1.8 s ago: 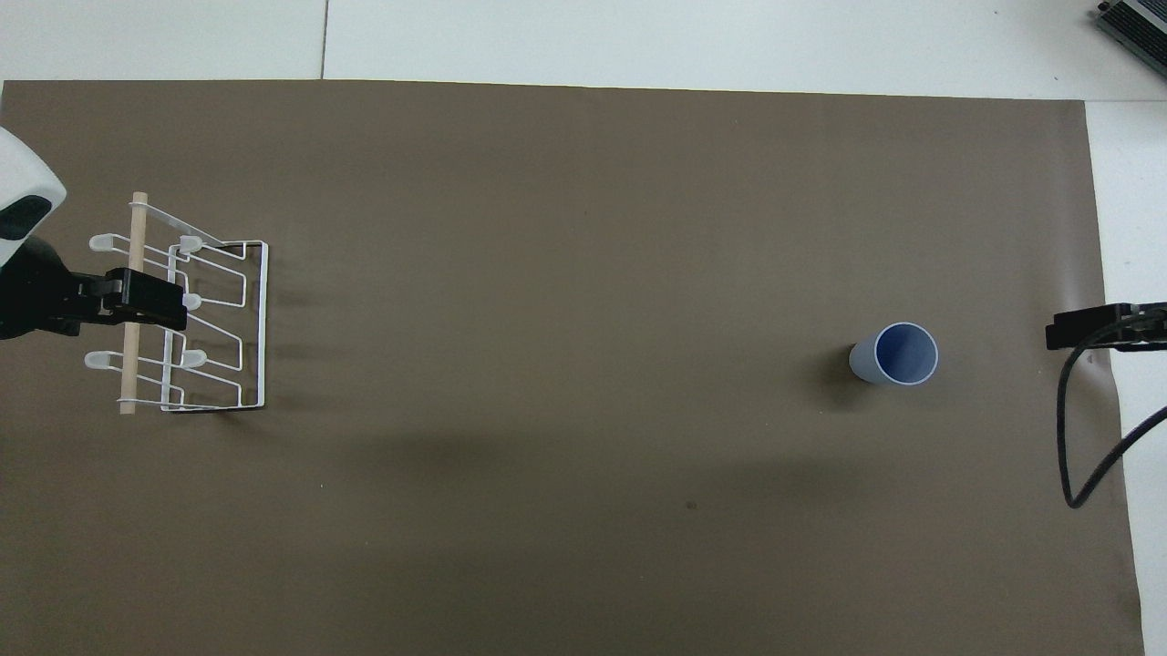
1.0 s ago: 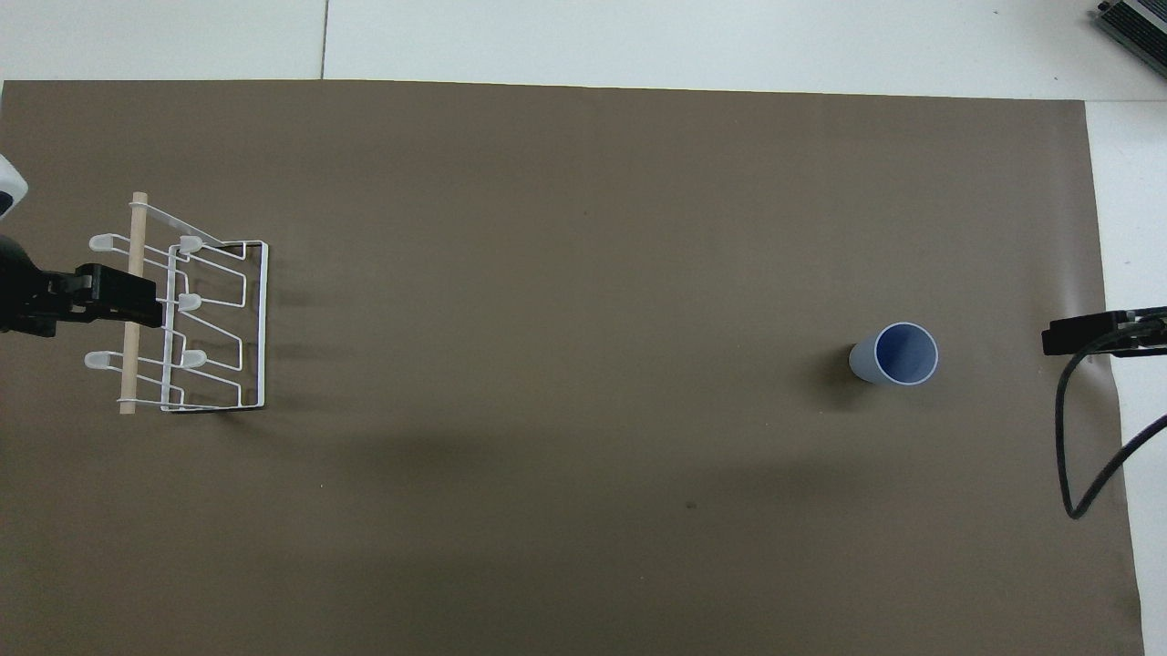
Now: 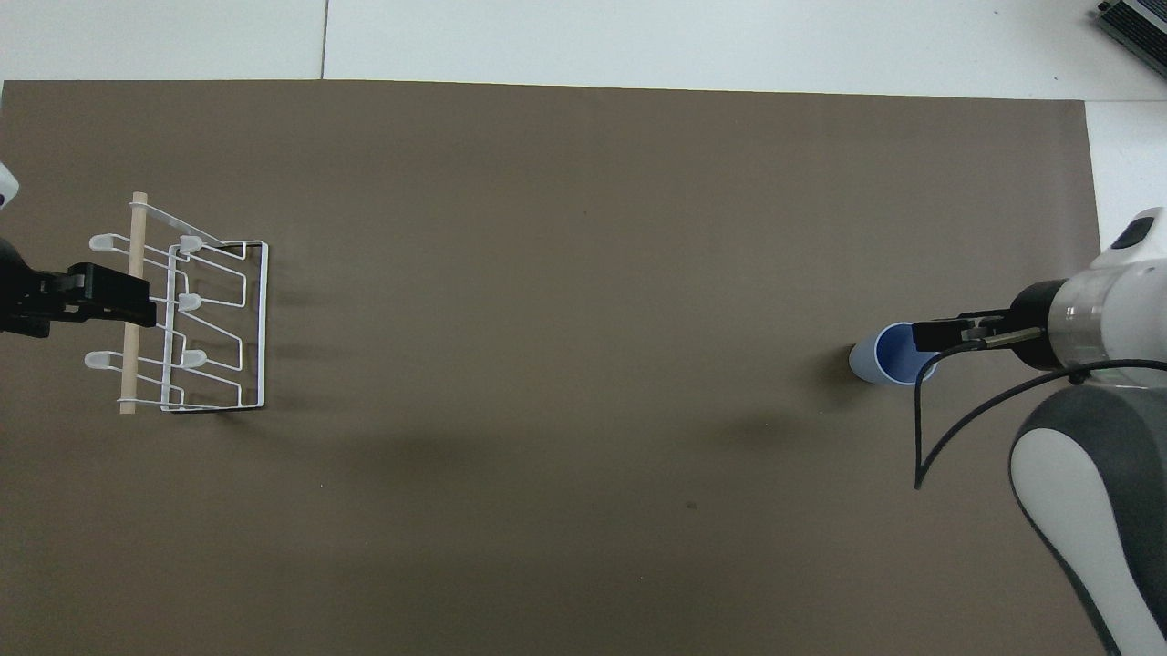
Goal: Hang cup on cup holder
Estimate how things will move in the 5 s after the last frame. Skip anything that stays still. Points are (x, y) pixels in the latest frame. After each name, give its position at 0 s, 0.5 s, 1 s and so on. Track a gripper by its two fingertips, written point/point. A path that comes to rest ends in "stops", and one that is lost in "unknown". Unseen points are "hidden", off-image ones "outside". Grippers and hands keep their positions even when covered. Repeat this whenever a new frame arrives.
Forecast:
blue plastic cup: (895, 355) (895, 355) (895, 355) (895, 355) (895, 355) (895, 355) (895, 355) (895, 355) (897, 353) (865, 355) (790, 362)
robot's left gripper: (145, 314)/(44, 325) (129, 312)/(27, 326) (165, 303)/(60, 309) (165, 311)/(61, 317) (162, 311)/(58, 318) (164, 314)/(61, 321) (163, 315)/(60, 322) (165, 317)/(63, 324) (173, 317)/(73, 326) (167, 308)/(78, 328) (162, 279)/(95, 332)
robot's right gripper: (1006, 323)/(924, 334) (944, 311)/(871, 321) (912, 335)/(844, 346) (906, 372)/(839, 383) (904, 376)/(840, 387) (900, 374)/(840, 384) (887, 368)/(850, 372) (875, 361)/(871, 362) (885, 352)/(881, 353) (853, 353)/(850, 353) (790, 363)/(787, 363)

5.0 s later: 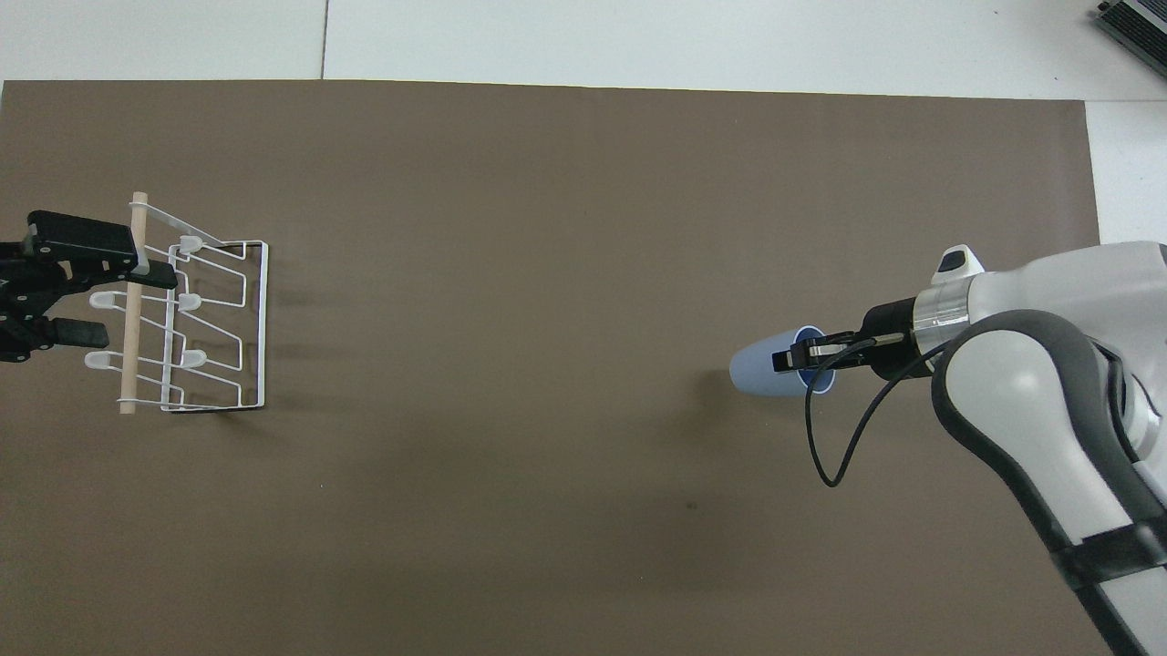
blue plastic cup: (784, 363) (665, 343) (569, 359) (433, 376) (362, 387) (351, 394) (341, 401) (341, 398) (339, 397) (329, 397) (285, 381)
robot's left gripper: (164, 278)/(98, 333) (196, 271)/(158, 360) (216, 237)/(209, 347) (280, 248)/(279, 359) (298, 309)/(279, 420) (289, 314)/(272, 429) (299, 323)/(282, 438) (326, 336)/(310, 439) (327, 346)/(315, 432) (321, 344)/(309, 430) (279, 346)/(265, 426)
robot's right gripper: (783, 363)/(780, 364) (672, 344)/(669, 344) (589, 360)/(587, 360) (447, 377)/(444, 377) (376, 388)/(372, 388) (348, 404)/(344, 404) (349, 403)/(345, 403) (348, 401)/(344, 401) (349, 400)/(345, 400) (361, 399)/(335, 398) (401, 398)/(330, 393)

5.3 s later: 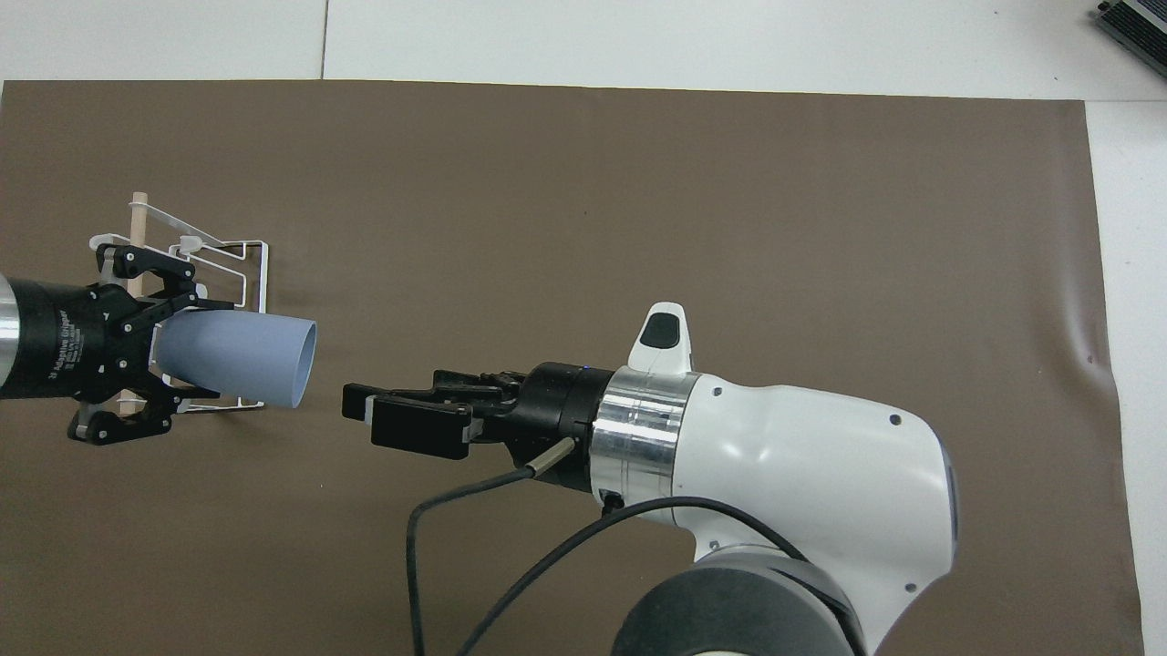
blue plastic cup: (237, 355) (166, 278) (146, 225) (147, 202) (151, 201) (164, 214) (178, 229) (196, 240) (220, 251) stops
robot's left gripper: (223, 310)/(212, 386) (140, 224)/(123, 296) (121, 169)/(89, 229) (116, 147)/(71, 199) (133, 148)/(88, 194) (146, 167)/(99, 210) (160, 184)/(113, 225) (166, 184)/(114, 227) (161, 164)/(94, 216) (159, 169)/(87, 222) (145, 183)/(52, 225)
robot's right gripper: (433, 385)/(353, 400) (547, 335)/(465, 387) (725, 298)/(646, 353) (930, 283)/(845, 320) (1041, 301)/(944, 318) (1095, 310)/(999, 314) (1111, 310)/(1016, 310) (1132, 311)/(1037, 308) stops

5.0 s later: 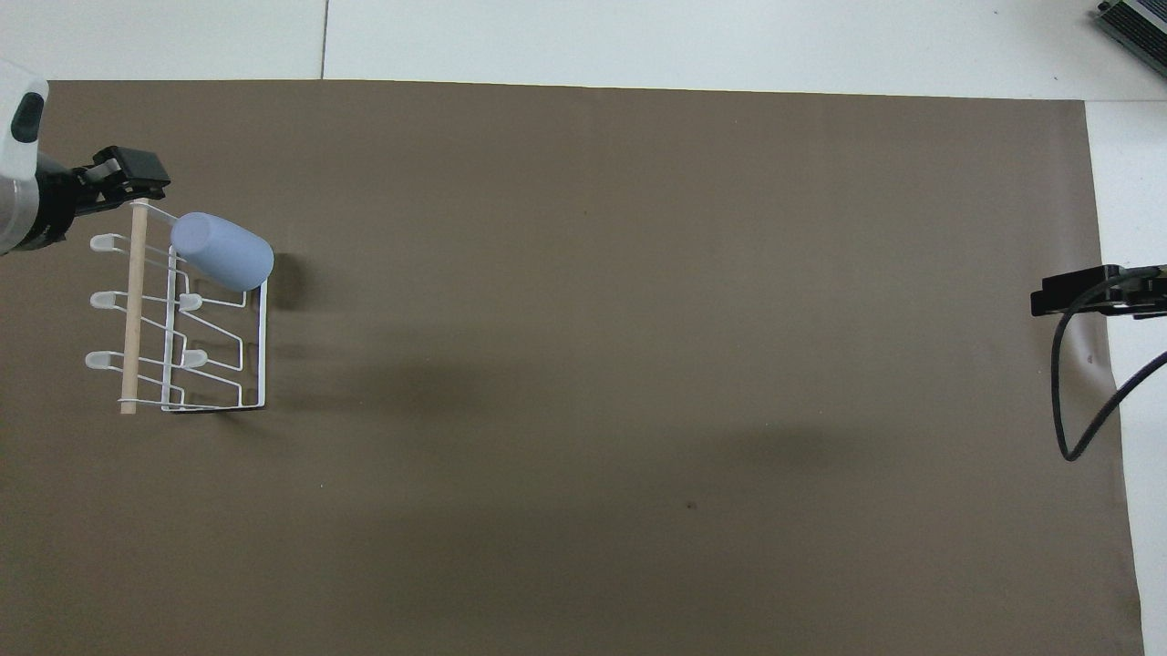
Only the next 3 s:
robot's left gripper: (148, 186)/(53, 226) (170, 245)/(69, 257) (168, 304)/(67, 307) (144, 300)/(41, 305) (152, 307)/(49, 312) (136, 313)/(29, 318) (147, 320)/(44, 318)

